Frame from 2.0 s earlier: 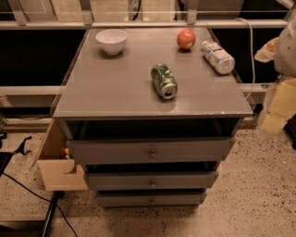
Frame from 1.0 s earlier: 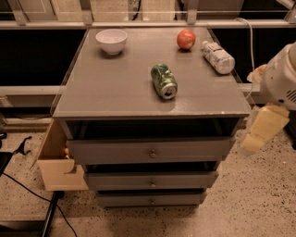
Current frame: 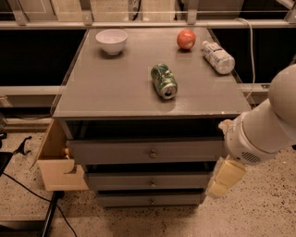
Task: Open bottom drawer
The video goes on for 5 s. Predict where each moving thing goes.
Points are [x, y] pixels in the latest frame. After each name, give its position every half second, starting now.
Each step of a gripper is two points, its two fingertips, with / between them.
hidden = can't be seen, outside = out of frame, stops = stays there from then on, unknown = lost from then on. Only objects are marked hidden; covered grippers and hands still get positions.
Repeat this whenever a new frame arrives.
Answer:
robot gripper with yellow fingers: [219, 125]/[211, 196] [219, 134]/[211, 203] [216, 149]/[210, 215] [209, 167]/[204, 228] [206, 174]/[202, 232] [204, 187]/[198, 235] [200, 196]/[195, 235] [196, 203]/[191, 235] [195, 206]/[190, 235] [191, 205]/[187, 235] [187, 204]/[185, 235]

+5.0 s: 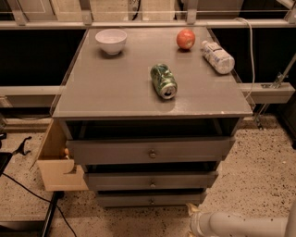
robot gripper with yellow fingers: [187, 204]/[185, 235] [184, 202]/[183, 235] [185, 201]/[183, 235] [182, 197]/[179, 235] [179, 194]/[176, 233] [178, 191]/[174, 230] [178, 189]/[173, 227] [179, 190]/[174, 224] stops

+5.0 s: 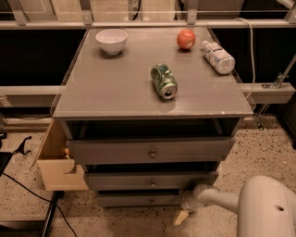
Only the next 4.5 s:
gray bottom drawer: [151, 199] [151, 199] [151, 200] [151, 201] [151, 203] [152, 205] [152, 207] [152, 210] [152, 213] [152, 216]
robot gripper with yellow fingers: [180, 192]/[175, 225] [181, 192]/[177, 226] [182, 192]/[179, 228] [184, 193]/[180, 230] [185, 195]/[182, 233] [186, 197]/[183, 235] [186, 201]/[185, 235] [187, 205]/[187, 235] [188, 209]/[189, 235] [188, 213]/[192, 235]

